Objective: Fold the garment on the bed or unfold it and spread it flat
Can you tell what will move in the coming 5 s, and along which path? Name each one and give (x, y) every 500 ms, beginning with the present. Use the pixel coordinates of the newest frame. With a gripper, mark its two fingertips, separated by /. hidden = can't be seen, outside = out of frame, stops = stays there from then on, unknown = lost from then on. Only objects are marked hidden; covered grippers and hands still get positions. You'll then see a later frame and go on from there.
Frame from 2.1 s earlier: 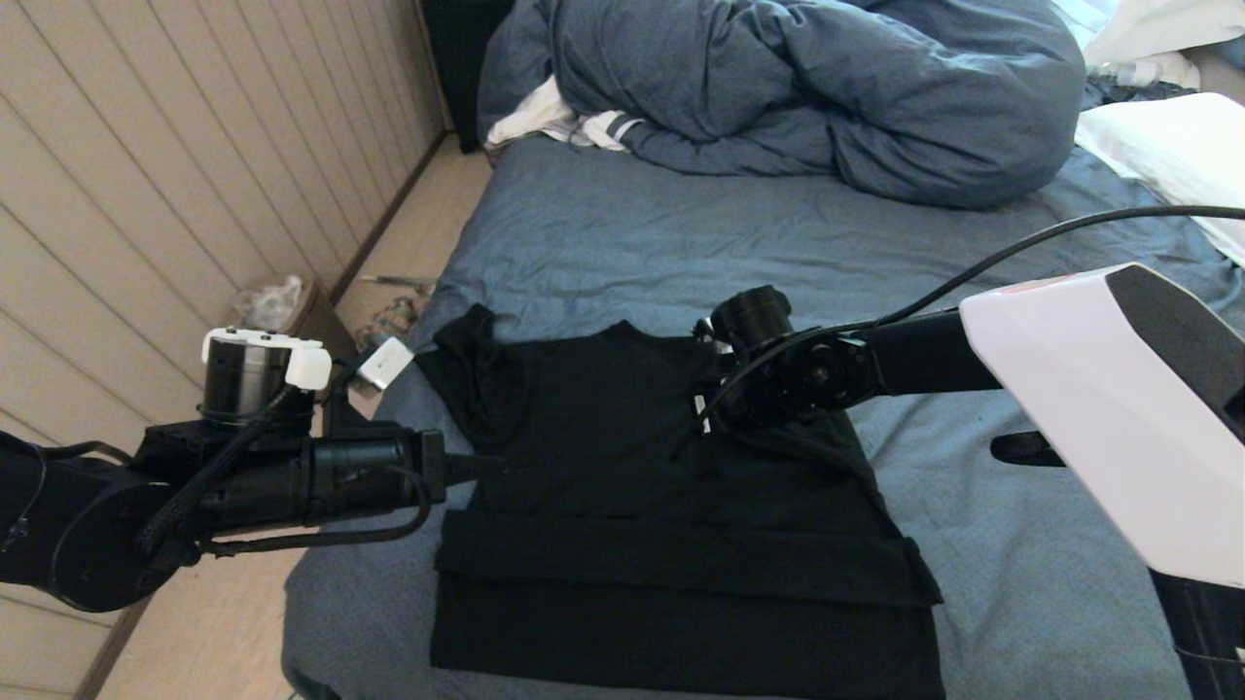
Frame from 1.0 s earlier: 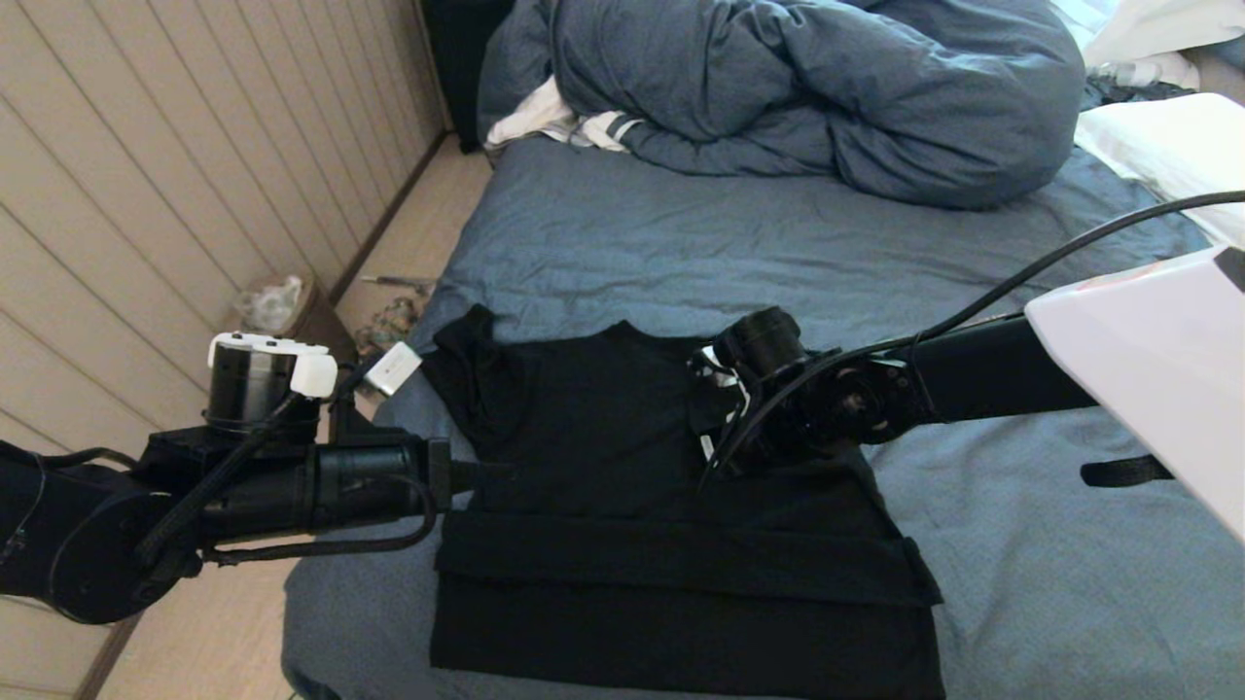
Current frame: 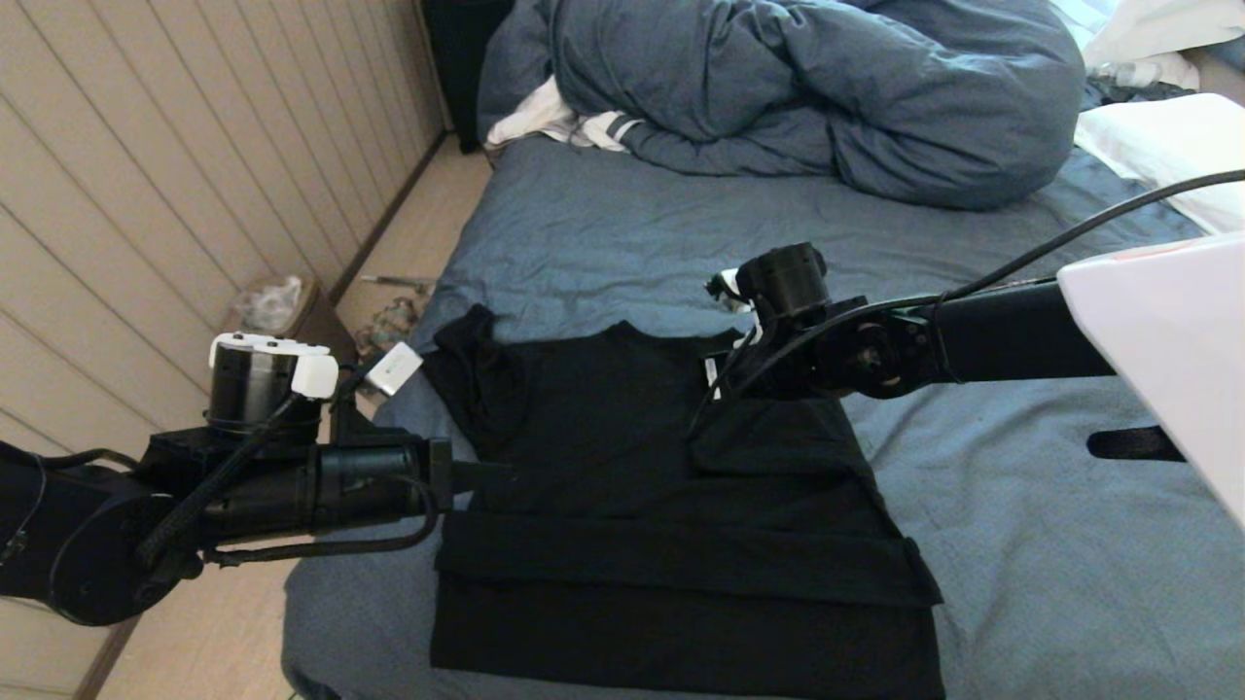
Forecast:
robot's left gripper: (512, 471)/(512, 471) (514, 472)/(515, 472) (515, 472)/(516, 472) (517, 474)/(518, 474) (504, 445)/(505, 444) (470, 381)/(470, 380) (440, 373)/(467, 355) (410, 381)/(450, 355) (411, 394)/(456, 367) (419, 389)/(455, 365) (456, 372)/(457, 371)
robot's right gripper: (715, 376)/(717, 375) (727, 386)/(729, 386) (704, 375)/(707, 375) (692, 365)/(695, 365) (741, 344)/(743, 343) (847, 281)/(849, 281) (867, 268)/(869, 268) (858, 281)/(860, 281) stops

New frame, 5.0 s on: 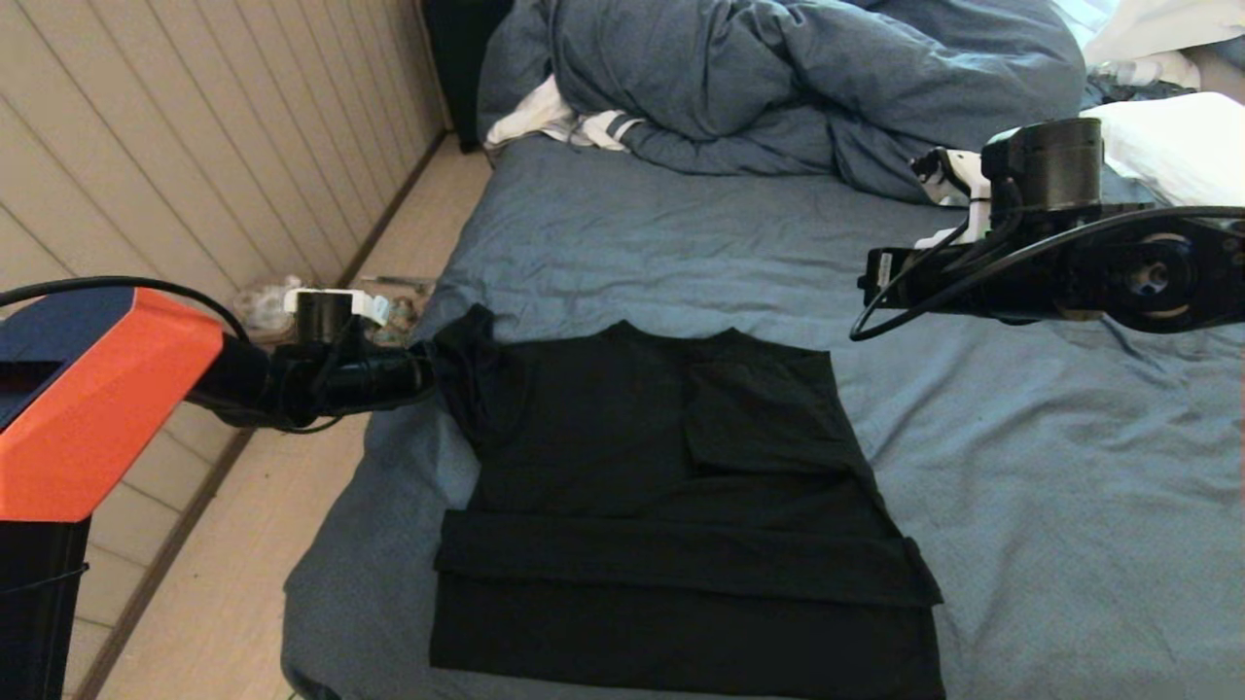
robot's left gripper: (456, 372)/(457, 371) (440, 368)/(441, 368) (413, 344)/(414, 344) (470, 369)/(471, 369) (546, 427)/(547, 427) (567, 460)/(568, 460) (575, 459)/(576, 459) (589, 451)/(590, 451) (571, 458)/(612, 458) (549, 407)/(610, 402) (552, 395)/(616, 388)

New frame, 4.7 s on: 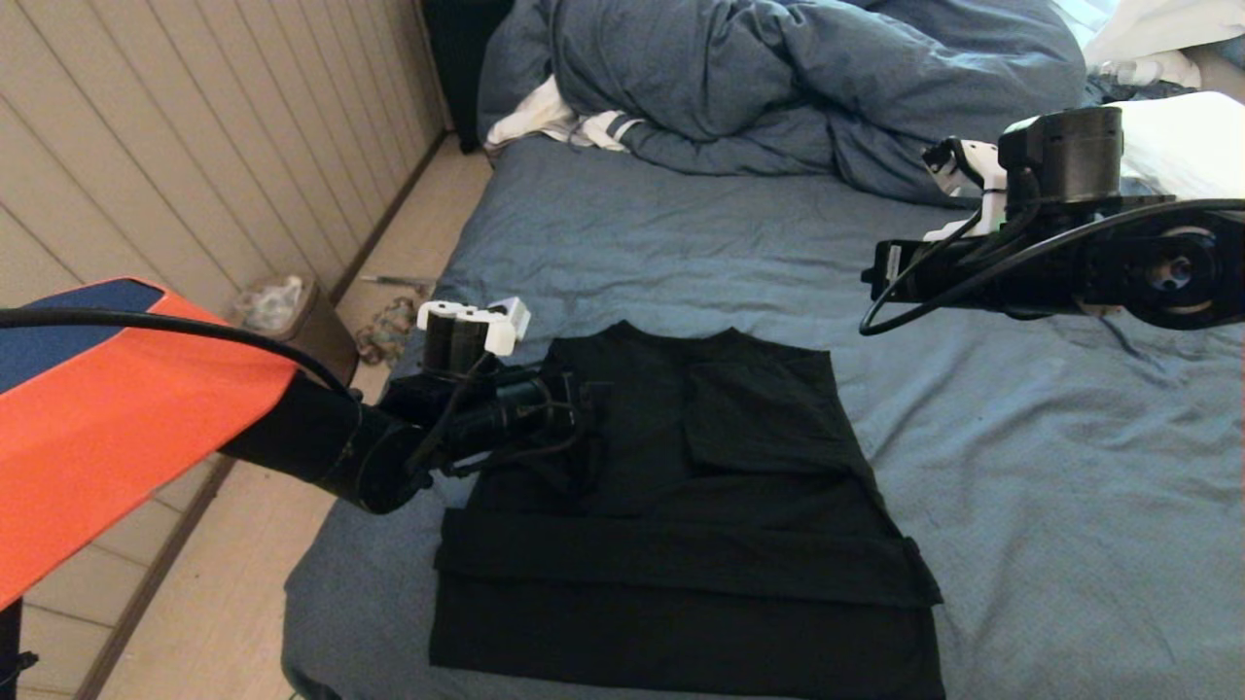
robot's left gripper: (548, 394)/(611, 387) (557, 401)/(614, 395) (586, 401)/(587, 401) (617, 405)/(617, 405) (650, 436)/(651, 436) (668, 450)/(669, 450) (651, 447)/(682, 450) (628, 410)/(690, 412) (582, 406)/(639, 405) (609, 410)/(611, 410) (563, 391)/(564, 391)

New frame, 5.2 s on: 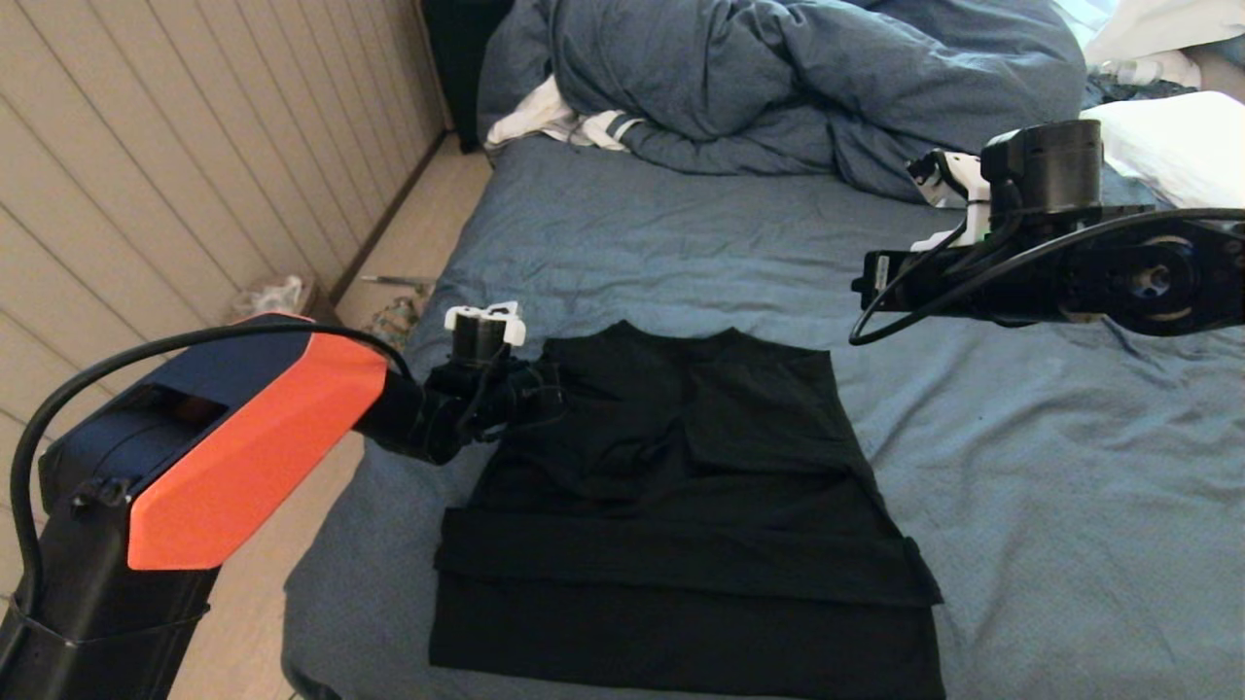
robot's left gripper: (550, 374)/(551, 374) (531, 351)/(532, 350) (507, 334)/(508, 333) (531, 362)/(532, 362) (529, 417)/(530, 417) (521, 428)/(522, 428) (501, 387)/(502, 387) (470, 436)/(471, 436) (457, 512)/(458, 512) stops
robot's right gripper: (853, 283)/(855, 283) (851, 285)/(854, 285) (851, 280)/(854, 280) (852, 280)/(855, 280) (851, 281)/(854, 281) (853, 280)/(855, 280) (860, 283)/(862, 283) (914, 438)/(917, 439) (946, 559)/(949, 560) (943, 567)/(950, 568) (915, 578)/(969, 588)

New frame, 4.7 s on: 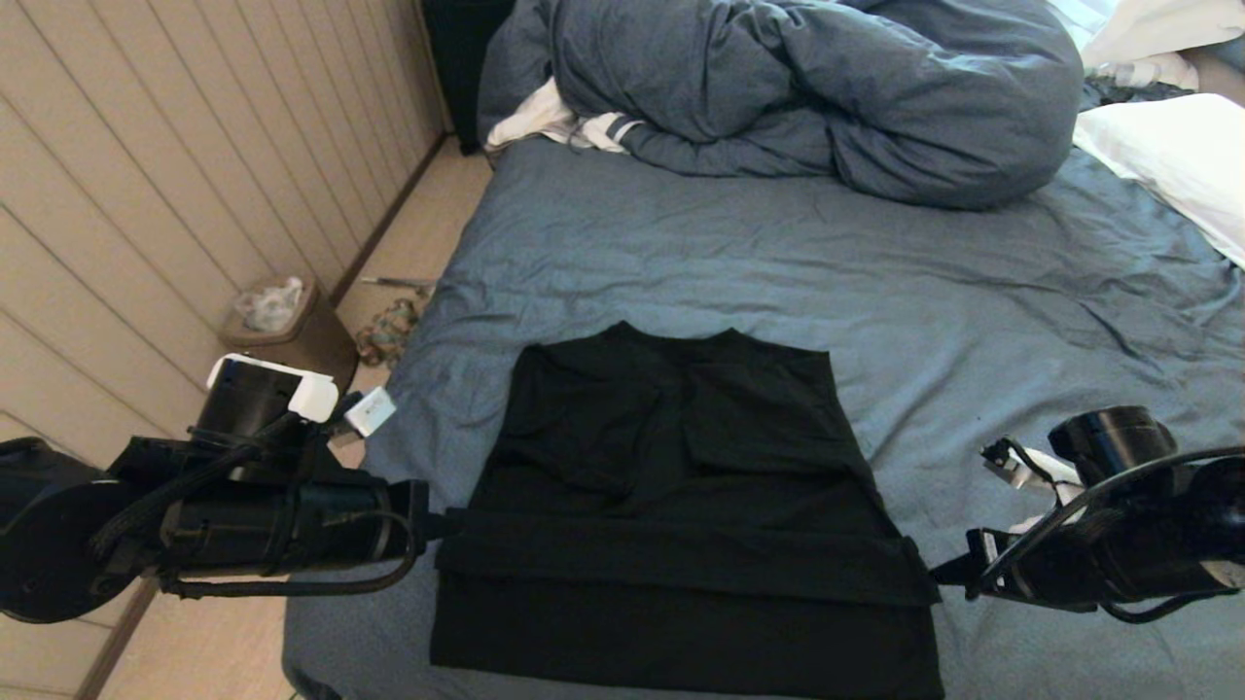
robot's left gripper: (456, 526)/(458, 526) (461, 519)/(462, 518) (462, 517)/(463, 517) (464, 516)/(465, 515) (467, 516)/(468, 516) (455, 498)/(457, 497) (434, 506)/(435, 506) (442, 515)/(444, 515) (441, 516)/(442, 515) (422, 517)/(423, 517) (429, 519)/(430, 519)
robot's right gripper: (929, 580)/(964, 586) (899, 580)/(964, 591) (872, 573)/(945, 585) (864, 570)/(918, 577) (890, 577)/(892, 577) (893, 554)/(895, 554) (892, 529)/(895, 530) (882, 542)/(884, 543) (869, 544)/(871, 545) stops

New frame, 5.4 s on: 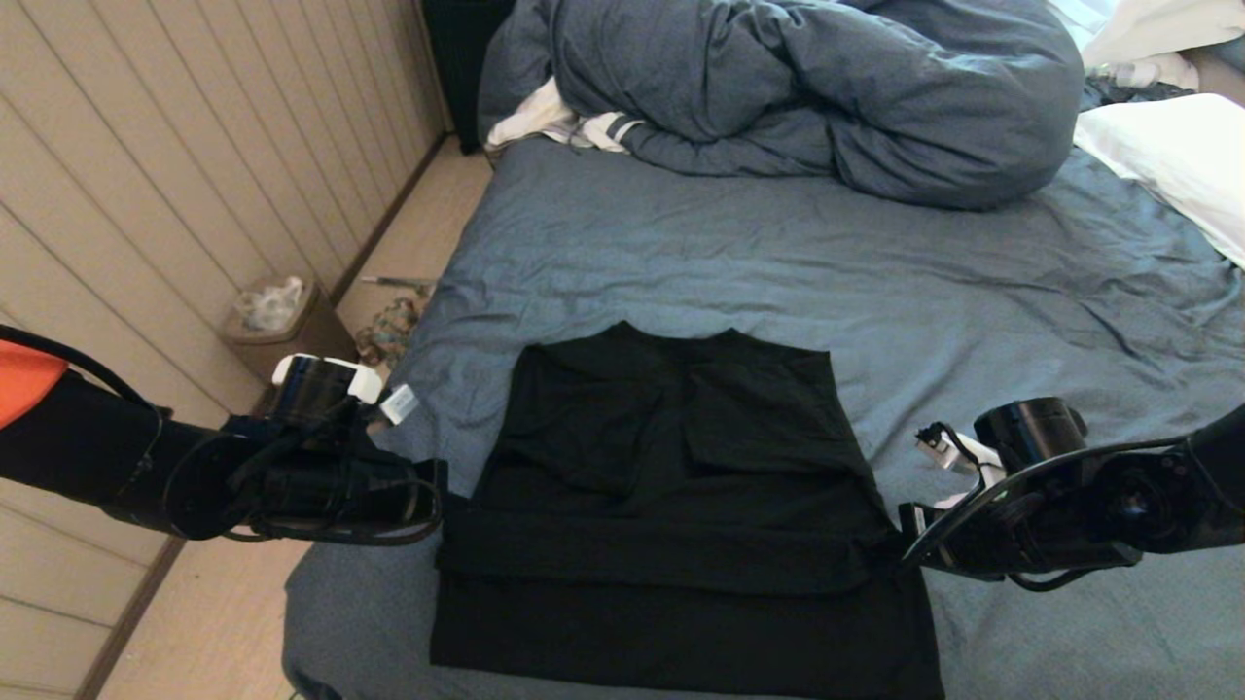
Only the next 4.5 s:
robot's left gripper: (462, 504)/(466, 503) (454, 522)/(499, 513) (413, 551)/(477, 535) (440, 553)/(508, 539) (459, 546)/(528, 532) (471, 547)/(540, 535) (454, 546)/(523, 532) (454, 548)/(522, 534) (452, 547)/(517, 533) (484, 537)/(485, 537)

